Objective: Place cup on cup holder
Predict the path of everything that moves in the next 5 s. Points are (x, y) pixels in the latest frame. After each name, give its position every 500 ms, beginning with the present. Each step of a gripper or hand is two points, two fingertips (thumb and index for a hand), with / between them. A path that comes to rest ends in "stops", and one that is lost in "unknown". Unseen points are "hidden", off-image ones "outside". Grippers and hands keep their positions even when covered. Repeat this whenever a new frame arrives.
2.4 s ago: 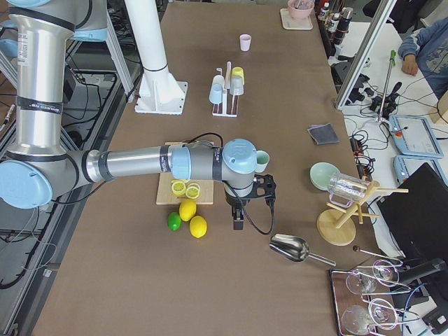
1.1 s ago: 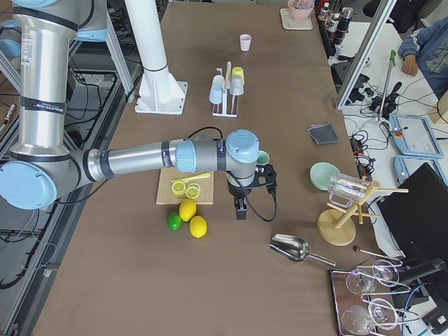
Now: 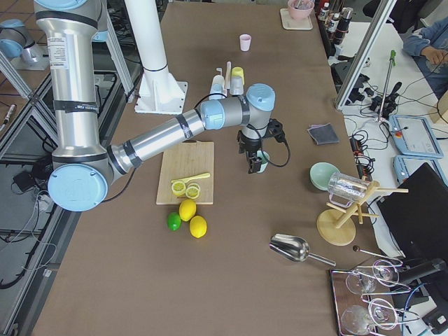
robot's left gripper: outside/(253, 1) outside/(255, 1) outside/(266, 3) outside/(270, 3) (266, 5)/(265, 13) (261, 19)/(260, 27) (262, 28)/(260, 36) (261, 34)/(258, 42) (258, 38)/(254, 46) (255, 41)/(251, 48) (252, 42)/(248, 49)
robot's right gripper: (242, 154)/(251, 173) (245, 148)/(254, 165) (250, 151)/(260, 166) (254, 145)/(266, 159) (260, 138)/(272, 150) (264, 130)/(277, 141) (267, 128)/(281, 138) (263, 133)/(279, 141) (258, 141)/(275, 147) (253, 148)/(270, 154) (250, 155)/(268, 160)

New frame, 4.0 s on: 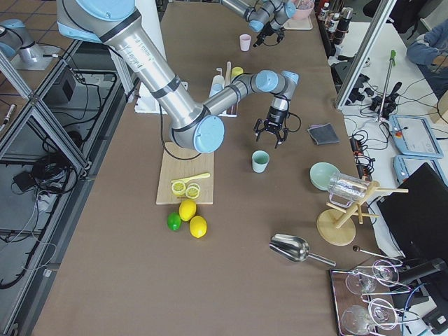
pink cup: (245, 43) (245, 43) (245, 43) (244, 43) (244, 43) (244, 42) (244, 42) (248, 34) (252, 26) (258, 23) (267, 25)
person's hand: (443, 59)/(447, 64) (443, 59)/(447, 64) (443, 59)/(447, 64) (443, 58)/(447, 63) (443, 58)/(447, 62) (443, 57)/(447, 62) (443, 56)/(447, 61) (444, 50)/(447, 56) (444, 45)/(447, 51) (445, 41)/(447, 47) (445, 40)/(447, 45)
robot's left gripper: (257, 39)/(254, 46) (255, 41)/(251, 48) (251, 42)/(247, 49) (248, 43)/(244, 50) (247, 43)/(242, 50) (245, 43)/(241, 50) (245, 42)/(241, 49) (245, 40)/(241, 45) (252, 29)/(248, 33) (260, 23)/(256, 27) (274, 25)/(269, 30)
robot's right gripper: (257, 141)/(275, 148) (253, 149)/(270, 155) (250, 155)/(268, 160) (251, 159)/(268, 164) (251, 160)/(268, 165) (250, 161)/(268, 166) (250, 164)/(268, 169) (250, 166)/(268, 171) stops

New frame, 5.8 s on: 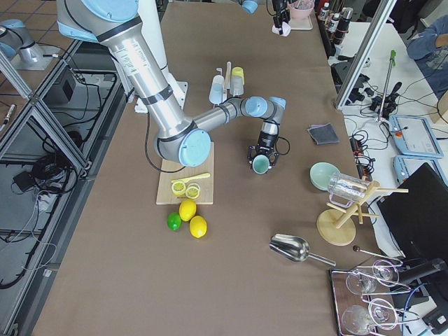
mint green cup: (261, 164) (262, 163) (263, 162) (259, 158) (254, 154) (251, 145) (250, 127) (248, 109) (247, 99) hidden hidden
pink cup: (281, 29) (273, 29) (263, 29) (248, 35) (232, 40) (222, 45) (220, 50) (218, 55) (217, 59) stops
robot's left gripper: (288, 31)/(282, 35) (287, 34)/(281, 36) (272, 30)/(264, 31) (255, 34)/(246, 34) (238, 39)/(228, 40) (230, 47)/(220, 49) (227, 54)/(217, 56) (226, 57)/(217, 59) (227, 59)/(217, 61) (228, 60)/(218, 62) (230, 59)/(221, 62)
robot's right gripper: (251, 169)/(266, 173) (251, 169)/(264, 173) (255, 167)/(269, 171) (253, 166)/(267, 170) (244, 159)/(259, 164) (243, 153)/(258, 157) (234, 134)/(249, 139) (237, 109)/(252, 114) (243, 82)/(258, 87) (248, 75)/(262, 80) (236, 62)/(247, 69)

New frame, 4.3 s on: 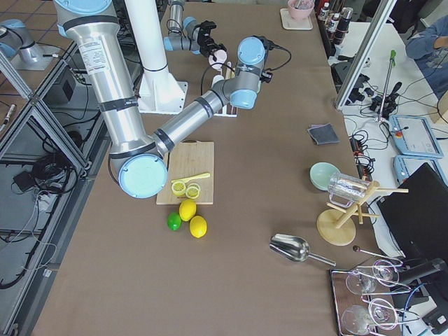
mint green cup: hidden hidden (242, 64) (247, 68) (246, 72) (243, 78) (239, 85) (237, 90) (236, 92) stops
pink cup: (218, 60) (219, 60) (220, 60) (221, 61) (221, 64) (220, 67) (218, 71) stops
robot's left gripper: (227, 59)/(217, 61) (230, 59)/(220, 62) (230, 59)/(221, 62) (230, 61)/(221, 64) (230, 64)/(221, 67) (231, 61)/(218, 65) (237, 51)/(224, 55) (258, 38)/(246, 46) (273, 36)/(262, 45) (278, 36)/(267, 45) (277, 34)/(268, 42)
robot's right gripper: (247, 75)/(262, 80) (240, 68)/(253, 74) (234, 57)/(246, 64) (243, 60)/(254, 66) (244, 65)/(255, 71) (239, 69)/(250, 75) (237, 71)/(247, 77) (234, 74)/(244, 80) stops

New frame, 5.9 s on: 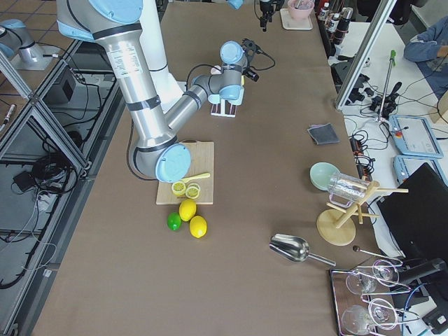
person's hand: (446, 48)/(447, 53) (446, 47)/(447, 51) (445, 45)/(447, 49) (445, 44)/(447, 49) (446, 44)/(447, 49) (445, 46)/(447, 51) (442, 57)/(441, 62) (438, 68)/(436, 73) (436, 74)/(433, 80) stops
robot's left gripper: (271, 22)/(265, 30) (262, 6)/(259, 13) outside/(249, 4) outside outside outside outside stops
robot's right gripper: (239, 69)/(254, 79) (240, 98)/(251, 112) (241, 150)/(244, 169) (237, 213)/(228, 236) (230, 229)/(223, 254) (235, 219)/(231, 243) stops

